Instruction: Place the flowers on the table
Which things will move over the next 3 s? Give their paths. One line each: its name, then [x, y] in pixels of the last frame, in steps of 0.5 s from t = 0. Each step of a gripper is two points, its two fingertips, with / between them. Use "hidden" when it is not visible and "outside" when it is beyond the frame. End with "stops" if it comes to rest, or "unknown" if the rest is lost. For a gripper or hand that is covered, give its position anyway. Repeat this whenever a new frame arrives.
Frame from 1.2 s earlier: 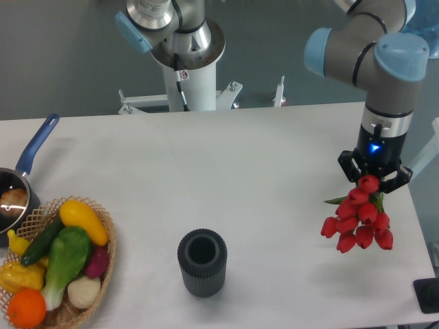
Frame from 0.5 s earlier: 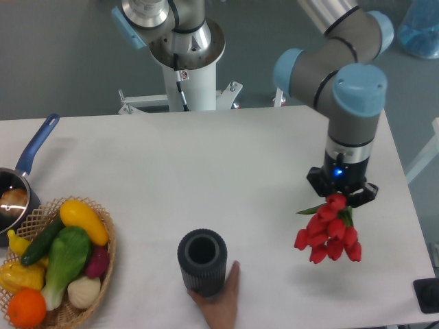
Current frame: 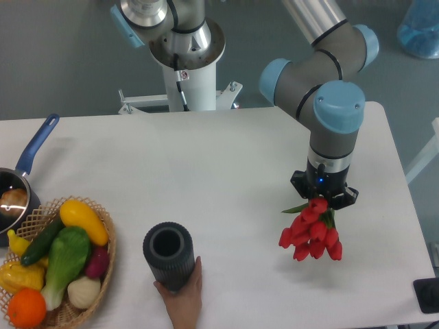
bunch of red tulips: [313, 228] [304, 241] stops
gripper: [324, 212]/[313, 207] [303, 223]/[265, 207] [339, 206]/[297, 196] [395, 170]/[353, 163] [397, 181]/[353, 172] [391, 193]/[349, 181] [380, 200]/[341, 187]

